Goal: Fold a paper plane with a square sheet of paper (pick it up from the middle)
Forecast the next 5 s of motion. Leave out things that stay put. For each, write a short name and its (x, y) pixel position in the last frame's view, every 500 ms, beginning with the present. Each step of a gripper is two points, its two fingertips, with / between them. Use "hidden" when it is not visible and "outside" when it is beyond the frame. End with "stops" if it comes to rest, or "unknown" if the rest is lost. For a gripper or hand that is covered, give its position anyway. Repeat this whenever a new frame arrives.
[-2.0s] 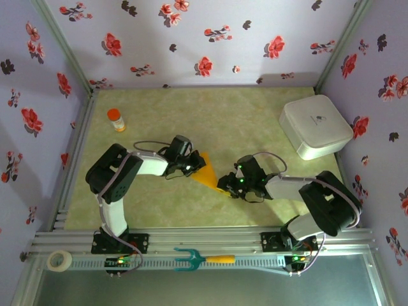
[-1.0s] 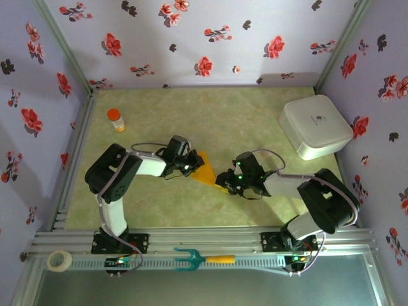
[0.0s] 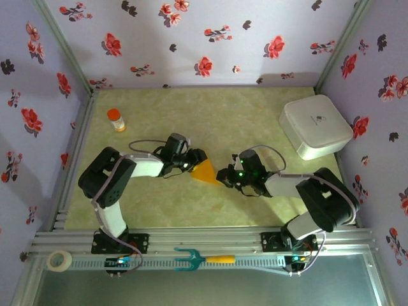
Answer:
orange folded paper: (204, 170) (221, 162) (233, 153) (238, 150) (241, 147) (242, 143) (239, 145) (232, 154) (225, 164) (221, 165) (221, 166)
robot's left gripper: (201, 163)/(207, 158) (191, 150)/(200, 146) (179, 158)/(189, 154) (179, 157)/(188, 153) (170, 152)/(179, 148) (159, 152)/(169, 148) (149, 159)/(159, 154) (147, 161)/(157, 155) (151, 162)/(161, 156) (151, 158)/(161, 152) (161, 158)/(167, 154)
robot's right gripper: (215, 178)/(216, 178) (229, 172)/(229, 172) (236, 159)/(236, 159) (241, 161)/(241, 162) (243, 158)/(244, 159) (244, 157)/(245, 157) (246, 157)/(246, 157) (236, 165)/(237, 164) (221, 182)/(223, 180) (208, 189)/(216, 182) (226, 169)/(228, 169)

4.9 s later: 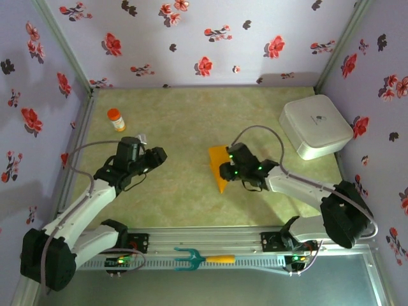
orange folded paper: (221, 166) (221, 167) (221, 169) (221, 171) (221, 172) (220, 176) stops
robot's left gripper: (158, 158)/(165, 154) (172, 161)/(177, 158) (193, 161)/(197, 160) (211, 162)/(212, 161) (214, 167)/(215, 166) (213, 171)/(213, 171) stops
robot's right gripper: (222, 171)/(228, 170) (221, 172)/(221, 173) (220, 177)/(220, 177) (218, 180)/(219, 180) (217, 174)/(220, 176) (231, 167)/(238, 173) (229, 171)/(236, 176) (227, 172)/(233, 177) (227, 168)/(231, 173) (225, 166)/(228, 169) (226, 166)/(226, 166)

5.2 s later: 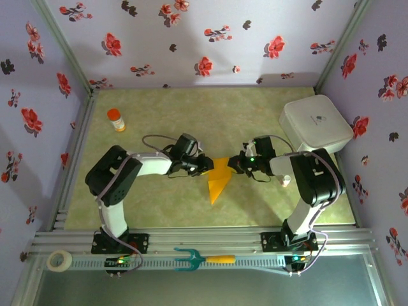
robot's left gripper: (212, 170)/(214, 168) (209, 165)/(217, 164) (213, 180)/(223, 186) (210, 178)/(220, 185) (210, 178)/(220, 185) (211, 178)/(220, 185) (210, 180)/(219, 187) (212, 181)/(217, 185) (213, 182)/(216, 184) stops
robot's right gripper: (226, 166)/(226, 166) (231, 163)/(231, 163) (231, 162)/(231, 162) (231, 162)/(231, 162) (231, 162)/(231, 162) (231, 162)/(231, 163) (231, 162)/(231, 163) (231, 162)/(231, 163) (231, 161)/(231, 163) (242, 154)/(248, 160) (244, 159)/(250, 166)

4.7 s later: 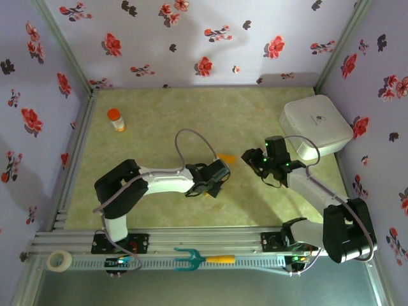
robot's left gripper: (214, 183)/(216, 185) (215, 184)/(216, 184) (214, 185)/(215, 185) (218, 186)/(218, 186) stops
robot's right gripper: (244, 157)/(250, 164) (244, 162)/(250, 168) (242, 163)/(247, 168) (232, 163)/(235, 166) (227, 166)/(230, 168) (226, 171)/(228, 173) (225, 174)/(226, 175) (225, 171)/(227, 172) stops

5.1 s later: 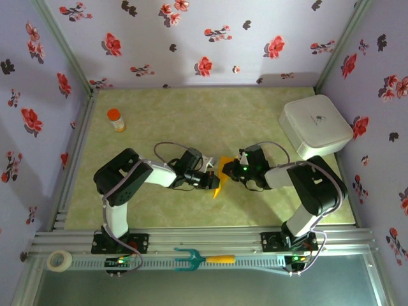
robot's left gripper: (221, 186)/(221, 186) (218, 185)/(221, 185) (218, 187)/(220, 186) (219, 189)/(219, 189) (219, 190)/(219, 190) (217, 194)/(218, 194) (217, 194)/(217, 194) (216, 195)/(216, 195) (215, 196)/(215, 196) (214, 197)/(215, 197) (211, 199)/(212, 199)

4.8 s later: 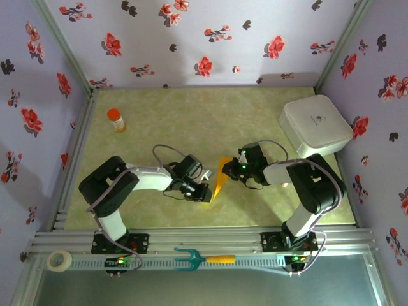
robot's left gripper: (211, 201)/(212, 201) (221, 185)/(221, 185) (229, 183)/(229, 183) (225, 187)/(226, 187) (221, 190)/(222, 190) (216, 196)/(217, 196) (212, 197)/(212, 197) (224, 179)/(224, 179) (221, 184)/(222, 184) stops
robot's right gripper: (223, 171)/(224, 172) (223, 171)/(224, 172) (223, 171)/(224, 172) (223, 171)/(224, 172) (223, 171)/(224, 172) (223, 171)/(224, 172) (223, 171)/(224, 172) (223, 171)/(224, 172) (223, 171)/(224, 172) (226, 162)/(227, 163) (223, 173)/(224, 173)

